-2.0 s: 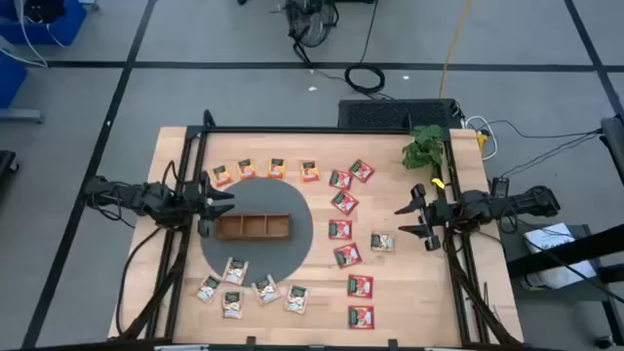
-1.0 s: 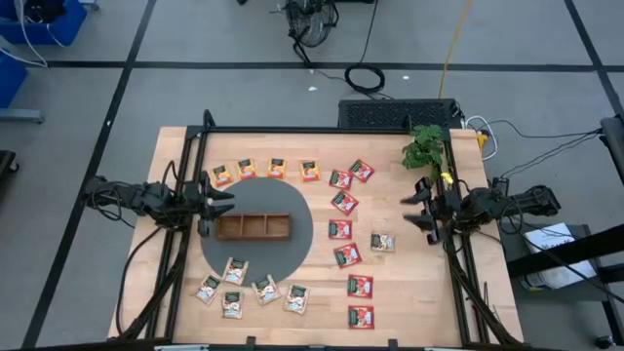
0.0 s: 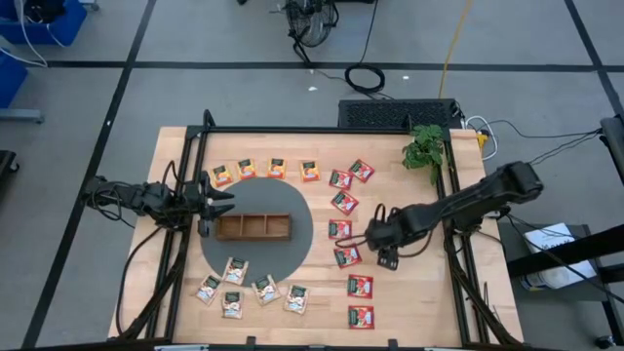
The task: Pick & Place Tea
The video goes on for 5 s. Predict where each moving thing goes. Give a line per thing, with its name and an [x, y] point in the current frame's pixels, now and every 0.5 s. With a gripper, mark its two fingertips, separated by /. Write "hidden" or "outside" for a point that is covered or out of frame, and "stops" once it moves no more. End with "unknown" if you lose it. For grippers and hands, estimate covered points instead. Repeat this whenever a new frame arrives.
beige tea packet: hidden hidden hidden hidden hidden [376, 199] hidden [378, 201] [386, 208] hidden [391, 209]
robot's right gripper: [385, 251]/[389, 235] [380, 258]/[385, 243] [381, 249]/[386, 234] [387, 243]/[388, 242] [365, 238]/[365, 238] [365, 204]/[365, 203] [373, 207]/[387, 198] [364, 205]/[379, 200] [380, 218]/[395, 211] [405, 221]/[419, 211] [371, 204]/[386, 197]

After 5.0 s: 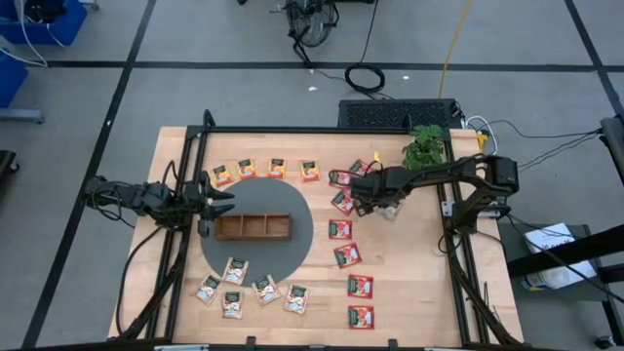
beige tea packet: [391, 209] [391, 211] hidden [406, 210] [405, 211] [403, 213] [402, 213] hidden hidden [342, 178] [330, 171]
robot's left gripper: [236, 197]/[236, 206] [236, 197]/[236, 206] [236, 197]/[236, 206] [236, 197]/[236, 206] [236, 197]/[236, 206] [236, 197]/[236, 206] [236, 197]/[236, 206] [236, 197]/[236, 206] [236, 197]/[236, 206] [234, 193]/[234, 202] [230, 178]/[232, 186]
robot's right gripper: [371, 204]/[386, 197] [379, 211]/[394, 204] [398, 218]/[413, 210] [397, 216]/[410, 207] [404, 222]/[415, 214] [404, 221]/[408, 219] [402, 219]/[402, 219] [383, 203]/[383, 203] [356, 191]/[356, 191] [334, 181]/[334, 181] [326, 172]/[326, 172]

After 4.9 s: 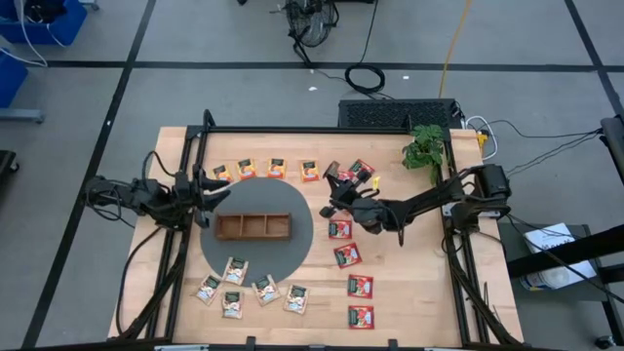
beige tea packet: [331, 171] [322, 171] [313, 174] [310, 177] [309, 177] [309, 177] [309, 177] [309, 177] [309, 177] [311, 177] [294, 178]
robot's left gripper: [231, 182]/[232, 191] [254, 174]/[258, 183] [292, 166]/[299, 181] [300, 174]/[309, 186] [299, 170]/[308, 181] [303, 175]/[312, 186] [302, 173]/[310, 185] [302, 173]/[309, 183] [304, 174]/[309, 181] [307, 178]/[307, 178] [298, 182]/[298, 182]
robot's right gripper: [327, 173]/[327, 173] [318, 170]/[318, 170] [307, 182]/[307, 182] [307, 183]/[307, 183] [305, 184]/[305, 184] [305, 183]/[305, 183] [305, 183]/[305, 183] [305, 183]/[305, 183] [305, 183]/[305, 183] [304, 183]/[304, 183] [303, 190]/[307, 183]

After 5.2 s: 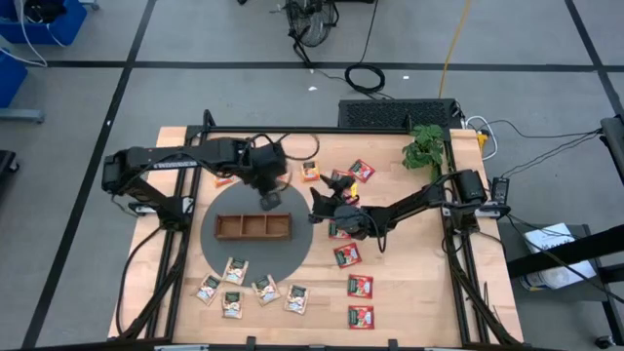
beige tea packet: [283, 178] hidden hidden hidden hidden hidden hidden hidden hidden hidden [230, 218]
robot's left gripper: [274, 187]/[274, 187] [236, 203]/[236, 203] [222, 217]/[222, 217] [228, 218]/[228, 218] [231, 216]/[231, 217] [230, 218]/[230, 219] [231, 208]/[231, 217] [242, 226]/[246, 240] [232, 257]/[243, 266] [230, 270]/[243, 276] [228, 273]/[241, 277]
robot's right gripper: [310, 185]/[319, 174] [325, 196]/[331, 181] [362, 189]/[367, 176] stops

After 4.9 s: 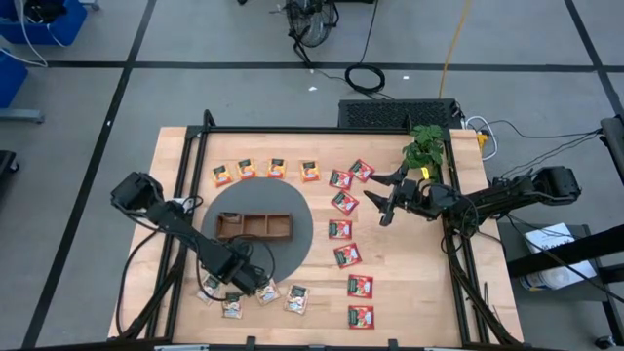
robot's left gripper: [228, 273]/[242, 277] [229, 272]/[242, 276] [234, 275]/[234, 275] [236, 256]/[237, 257] [238, 231]/[238, 231] [229, 224]/[229, 224] [228, 221]/[231, 222] [224, 220]/[235, 224] [222, 230]/[232, 236] [222, 279]/[231, 287] [203, 286]/[213, 293]

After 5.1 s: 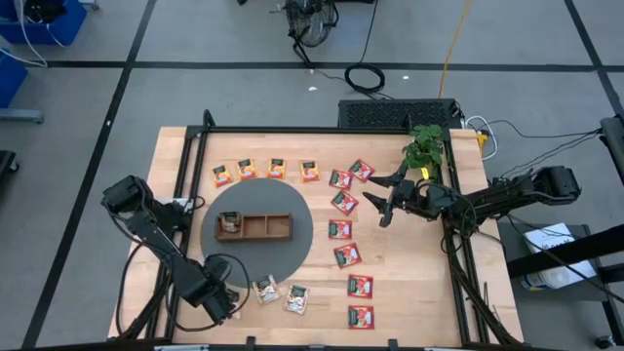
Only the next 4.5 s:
robot's left gripper: [200, 286]/[210, 293] [201, 290]/[210, 297] [190, 286]/[200, 292] [194, 284]/[205, 290] [196, 287]/[210, 296] [208, 293]/[213, 297] [205, 283]/[205, 284] [222, 238]/[223, 239] [228, 223]/[228, 223] [229, 220]/[232, 221]

